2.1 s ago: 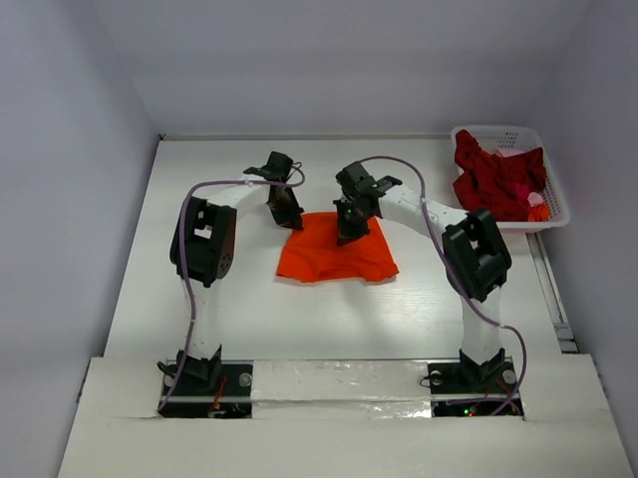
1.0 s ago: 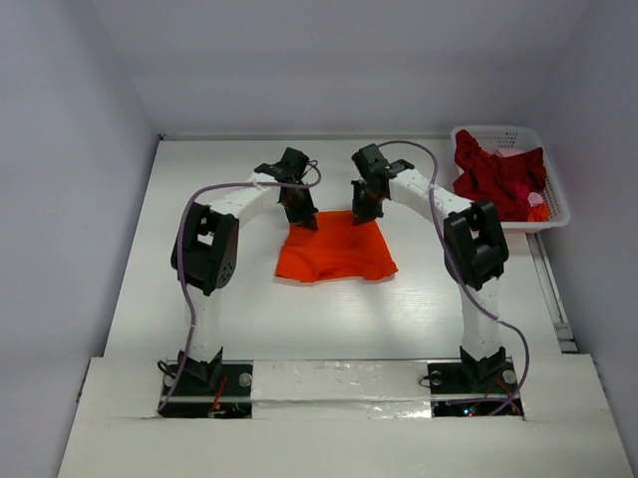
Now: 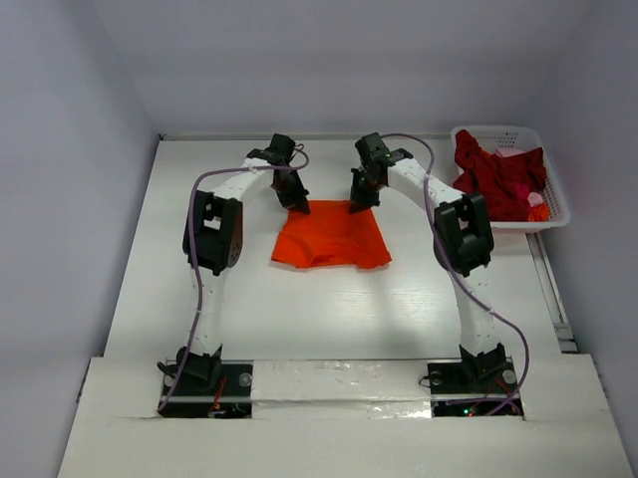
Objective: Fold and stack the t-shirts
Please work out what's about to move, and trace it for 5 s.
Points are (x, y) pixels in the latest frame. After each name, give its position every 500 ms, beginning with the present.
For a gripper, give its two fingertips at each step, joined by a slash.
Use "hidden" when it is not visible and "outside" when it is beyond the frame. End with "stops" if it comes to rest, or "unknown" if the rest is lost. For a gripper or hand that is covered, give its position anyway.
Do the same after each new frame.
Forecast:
robot's right gripper: (351, 212)/(351, 212) (350, 205)/(350, 205) (318, 222)/(318, 222) (325, 242)/(325, 242) (315, 235)/(315, 235) (319, 271)/(319, 271) (317, 276)/(317, 276) (329, 242)/(329, 242) (344, 252)/(344, 252) (351, 264)/(351, 264) (347, 225)/(347, 225)

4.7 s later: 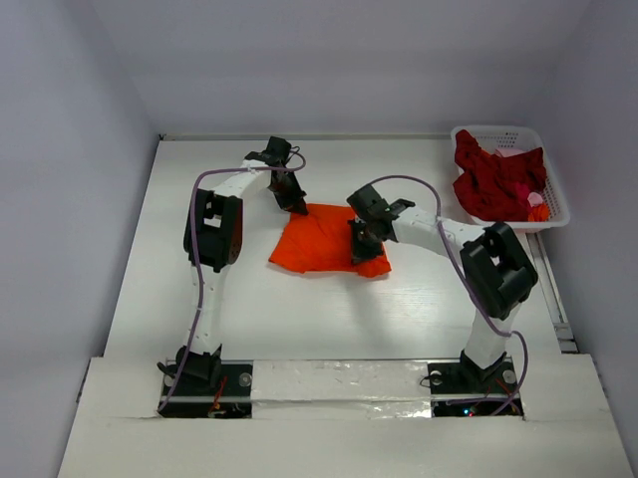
robot's left gripper: (306, 213)/(306, 213) (306, 213)/(306, 213) (305, 213)/(306, 213) (304, 214)/(305, 213) (302, 210)/(303, 210) (302, 202)/(303, 202) (296, 201)/(299, 199) (262, 158)/(292, 143) (204, 165)/(239, 148) (180, 218)/(213, 199) (190, 217)/(224, 203)
robot's right gripper: (352, 263)/(352, 263) (353, 212)/(353, 212) (352, 228)/(352, 228) (350, 225)/(350, 225) (351, 215)/(351, 215) (346, 210)/(346, 210) (346, 203)/(346, 203) (353, 156)/(384, 160) (428, 138)/(467, 146) (457, 197)/(494, 208) (455, 188)/(491, 198)

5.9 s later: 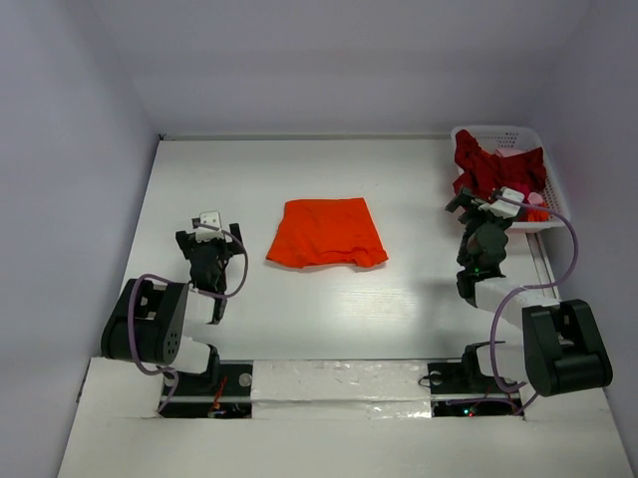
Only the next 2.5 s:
robot's right gripper: (466, 184)/(501, 197) (464, 173)/(498, 186) (476, 174)/(507, 193) (480, 188)/(511, 207) (459, 187)/(495, 195) (459, 194)/(494, 203)

